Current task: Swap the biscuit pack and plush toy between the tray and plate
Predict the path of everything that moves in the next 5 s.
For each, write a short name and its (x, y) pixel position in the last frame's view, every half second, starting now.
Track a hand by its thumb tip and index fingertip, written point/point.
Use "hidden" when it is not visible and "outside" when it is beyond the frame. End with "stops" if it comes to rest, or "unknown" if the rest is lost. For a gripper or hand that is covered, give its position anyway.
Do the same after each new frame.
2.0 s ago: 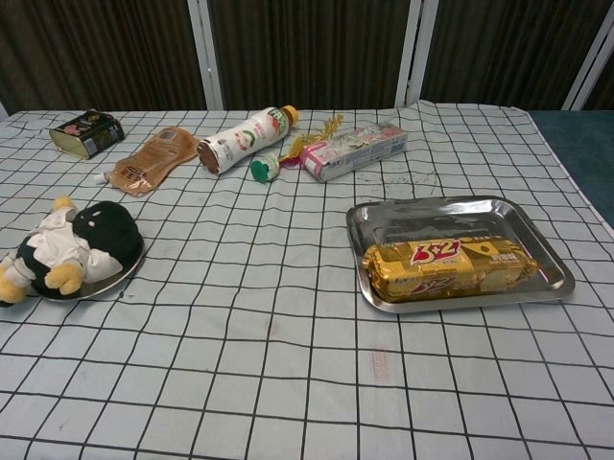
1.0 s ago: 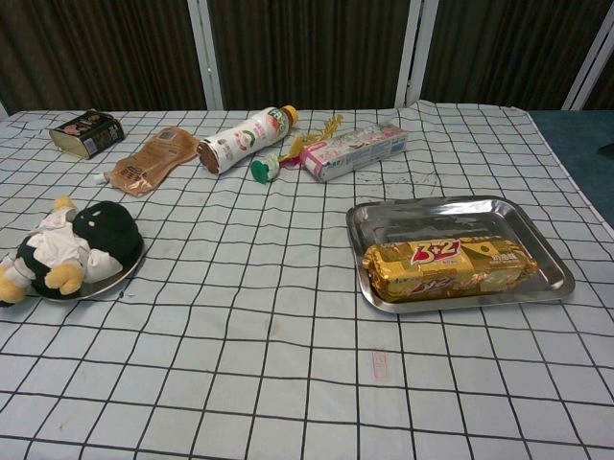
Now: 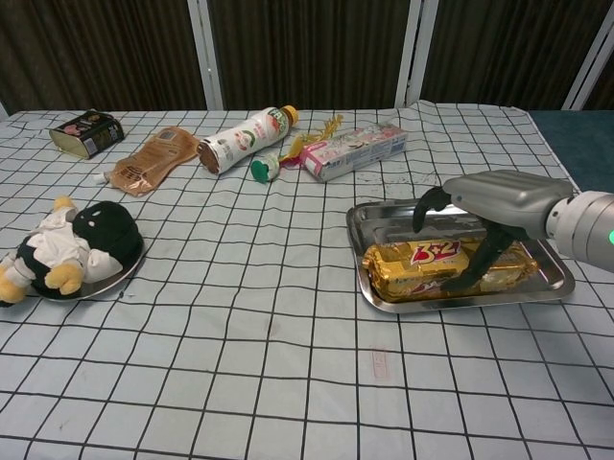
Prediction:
gold biscuit pack: (449, 268) (451, 254) (368, 207) (283, 199) (257, 211) (258, 217) stops
black and white plush toy: (69, 250) (69, 250) (69, 250) (69, 250) (69, 250) (69, 250) (69, 250) (69, 250) (69, 251) (57, 247) (44, 229)
round metal plate: (88, 262) (88, 262) (88, 262) (88, 262) (88, 262) (88, 262) (88, 262) (88, 262) (88, 262) (80, 260) (75, 254)
left robot hand: outside outside outside outside outside outside outside outside (79, 290)/(140, 209) (75, 283)/(118, 207) (70, 252)/(93, 189)
right robot hand: (442, 287)/(416, 230) (424, 270)/(424, 226) (343, 222)/(350, 181) (260, 214)/(266, 174) (249, 217)/(239, 149) (290, 207)/(266, 117) outside outside outside outside outside

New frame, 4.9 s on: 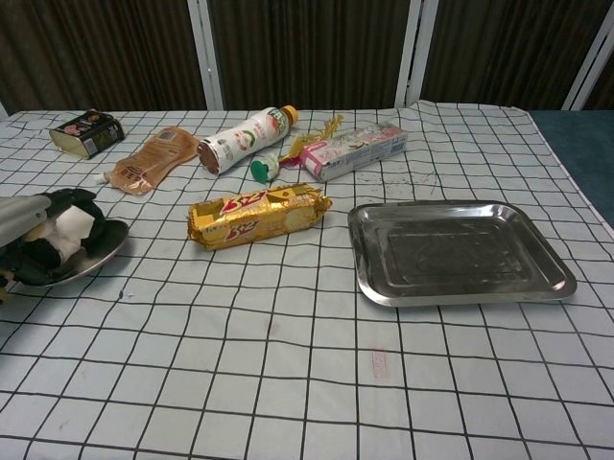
black and white plush toy: (44, 237) (45, 206) (99, 192) (190, 242) (245, 274) (270, 306) (279, 317) stops
left robot hand: (67, 265)/(96, 197) (79, 217)/(84, 167) (142, 193)/(146, 131) (235, 247)/(252, 185) (263, 272)/(288, 193) (227, 229)/(252, 142) (237, 223)/(266, 146) (272, 244)/(304, 175) (273, 251)/(307, 181) (272, 243)/(306, 170) (264, 245)/(293, 192)

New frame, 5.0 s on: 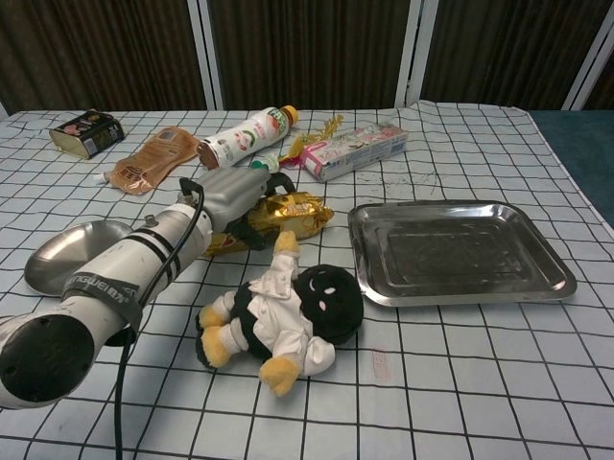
gold biscuit pack: (260, 223) (246, 201) (116, 222) (91, 230) (91, 244) stops
black and white plush toy: (280, 316) (280, 316) (280, 316) (280, 316) (280, 316) (280, 316) (280, 316) (280, 316) (280, 316) (278, 314) (314, 267)
left robot hand: (264, 245)/(293, 192) (263, 206)/(278, 165) (142, 224)/(161, 180) (121, 232)/(140, 187) (111, 239)/(140, 179) (65, 224)/(96, 155) outside outside outside outside outside
right robot hand: outside outside outside outside outside outside outside (430, 319)/(350, 206) (357, 350)/(283, 242) (301, 378)/(235, 276) (314, 310)/(280, 232)

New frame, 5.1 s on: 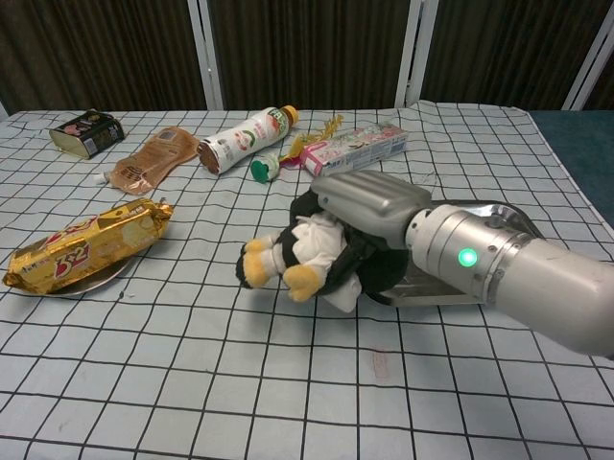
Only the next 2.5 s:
black and white plush toy: (323, 256) (448, 189) (439, 227) stops
right robot hand: (318, 292)/(292, 220) (435, 221)/(416, 155) (459, 244)/(424, 152) (556, 204)/(526, 82) outside outside

